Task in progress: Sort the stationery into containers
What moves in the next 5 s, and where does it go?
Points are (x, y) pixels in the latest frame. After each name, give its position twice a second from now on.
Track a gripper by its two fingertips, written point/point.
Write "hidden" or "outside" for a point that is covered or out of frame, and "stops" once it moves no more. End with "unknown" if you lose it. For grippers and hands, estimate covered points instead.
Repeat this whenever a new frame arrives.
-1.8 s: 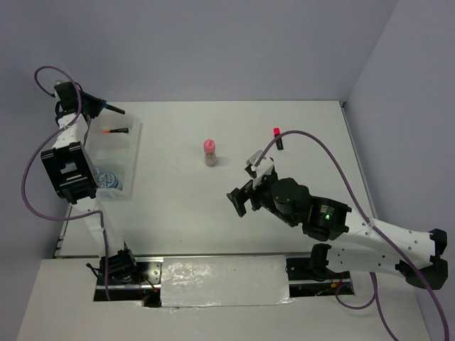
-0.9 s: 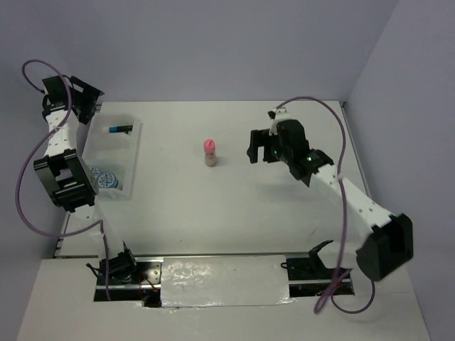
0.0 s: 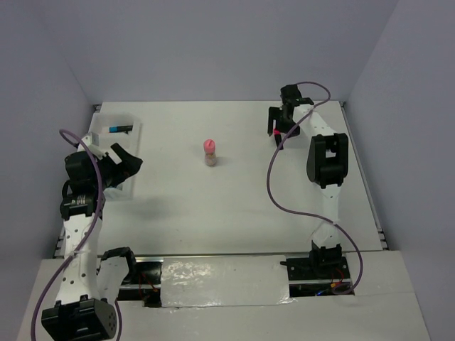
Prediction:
pink-capped black highlighter: (278, 139) (278, 139) (269, 136) (231, 140) (204, 146) (165, 136) (122, 122) (115, 114) stops
robot's left gripper: (121, 170)/(140, 160) (118, 169)/(138, 159) (130, 167)/(148, 158) (165, 126)/(176, 127) (199, 139)/(209, 139) (193, 132)/(196, 131) (110, 118)/(111, 114) (105, 108)/(106, 104) (103, 113)/(104, 109) stops
robot's right gripper: (270, 135)/(287, 137) (272, 146)/(284, 146) (272, 151)/(278, 151) (227, 148)/(233, 145) (204, 167)/(210, 163) (198, 174)/(223, 159) (242, 182)/(265, 173) (231, 206)/(252, 194) (235, 203)/(256, 191) (235, 205)/(256, 193) (236, 208)/(257, 196)

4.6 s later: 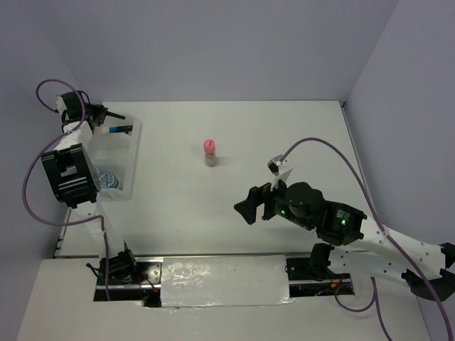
pink-capped black highlighter: (114, 115) (113, 114) (122, 121) (128, 125) stops
clear tube with pink lid: (210, 153) (210, 153) (210, 153) (210, 153) (210, 153) (210, 153) (210, 153) (211, 155) (222, 159) (237, 176) (240, 178)
robot's left gripper: (104, 113)/(105, 109) (104, 111)/(104, 108) (101, 116)/(104, 104) (95, 119)/(100, 99) (76, 112)/(91, 92) (105, 164)/(126, 151) (107, 164)/(129, 152) (125, 159)/(146, 152) (177, 154)/(193, 170) (225, 169)/(236, 192) (232, 178)/(239, 193)
robot's right gripper: (235, 205)/(256, 193) (236, 208)/(257, 196) (232, 209)/(253, 197) (229, 197)/(251, 188) (202, 160)/(224, 151) (201, 151)/(222, 141) (205, 151)/(219, 145) (206, 151)/(216, 146) (222, 151)/(232, 146) (234, 179)/(240, 173) (236, 181)/(243, 174)

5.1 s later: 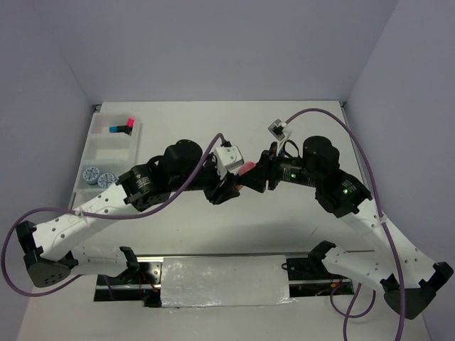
clear tube with pink lid: (240, 178) (233, 169) (184, 153) (125, 141) (111, 136) (107, 136) (110, 143) (111, 146) (113, 151) stops
robot's left gripper: (233, 179)/(239, 192) (223, 170)/(233, 183) (161, 138)/(177, 140) (112, 143)/(117, 129) (105, 143)/(106, 130) (104, 142)/(106, 129) (107, 149)/(109, 137) (107, 151)/(110, 133) (100, 142)/(108, 121) (95, 145)/(120, 133) (85, 178)/(115, 169)
robot's right gripper: (236, 180)/(243, 173) (238, 181)/(253, 170) (260, 168)/(282, 166) (253, 179)/(273, 176) (245, 185)/(263, 177) (240, 187)/(258, 179) (240, 187)/(258, 178) (239, 187)/(256, 178) (241, 185)/(259, 176) (286, 151)/(314, 146) (321, 168)/(351, 163)

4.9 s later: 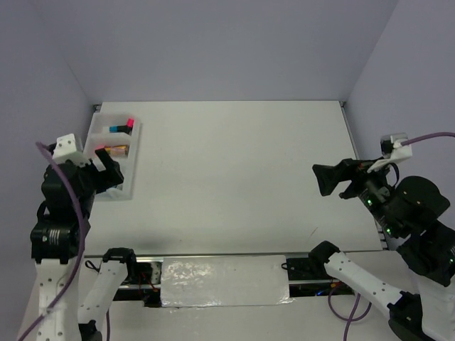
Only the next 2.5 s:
robot's left gripper: (88, 171)/(117, 162) (90, 195)/(119, 188) (92, 195)/(121, 188) (94, 194)/(123, 187) stops
robot's right gripper: (314, 163)/(344, 159) (336, 192)/(364, 184) (324, 189)/(351, 183) (320, 187)/(347, 181) (315, 185)/(342, 180) (316, 183)/(343, 180)

